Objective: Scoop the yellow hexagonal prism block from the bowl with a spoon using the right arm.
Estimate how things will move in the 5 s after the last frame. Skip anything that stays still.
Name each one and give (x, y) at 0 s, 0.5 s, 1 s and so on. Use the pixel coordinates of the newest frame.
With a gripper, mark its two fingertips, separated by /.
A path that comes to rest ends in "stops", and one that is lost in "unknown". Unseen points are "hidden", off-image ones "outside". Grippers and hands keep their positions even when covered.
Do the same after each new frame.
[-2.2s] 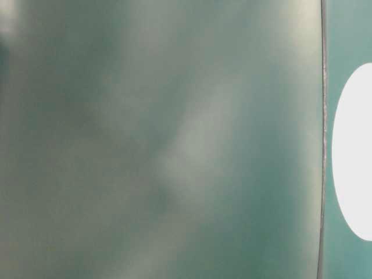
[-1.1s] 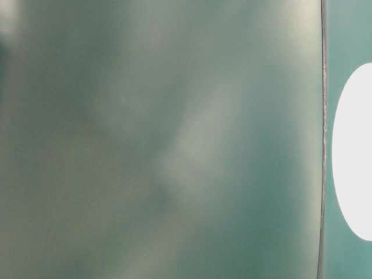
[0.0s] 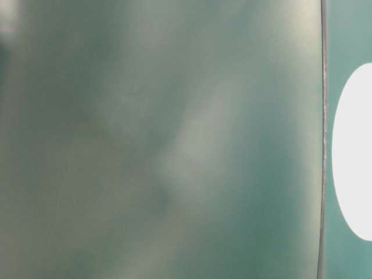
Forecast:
red plastic spoon: hidden hidden hidden (288, 32) (294, 59) (301, 85) (311, 99) (327, 95) (346, 90) (361, 90) (362, 104)
robot's right gripper: outside outside outside outside (219, 12)/(229, 24) (249, 60)/(259, 59) (269, 87)/(280, 79) (289, 79)/(293, 67) (319, 85)/(319, 72) (341, 84)/(338, 71) (343, 107)/(340, 92)

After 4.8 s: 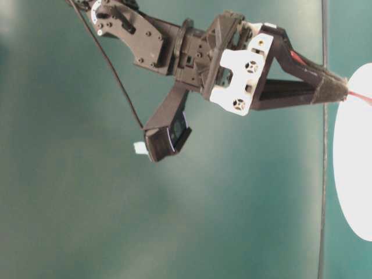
red plastic spoon: (363, 98) (360, 112) (358, 125) (356, 139) (352, 146) (348, 150) (344, 153) (340, 156) (304, 157) (218, 134) (203, 114)
yellow hexagonal prism block: hidden hidden hidden hidden hidden hidden hidden (369, 213) (323, 214) (214, 173) (199, 150)
robot's right gripper: (339, 100)/(337, 86) (337, 122)/(335, 107) (327, 138)/(327, 121) (324, 144)/(324, 127) (319, 152)/(320, 134) (315, 157)/(317, 140) (306, 157)/(309, 140) (305, 157)/(307, 140) (268, 152)/(274, 137) (186, 108)/(200, 104) (153, 69)/(170, 71)

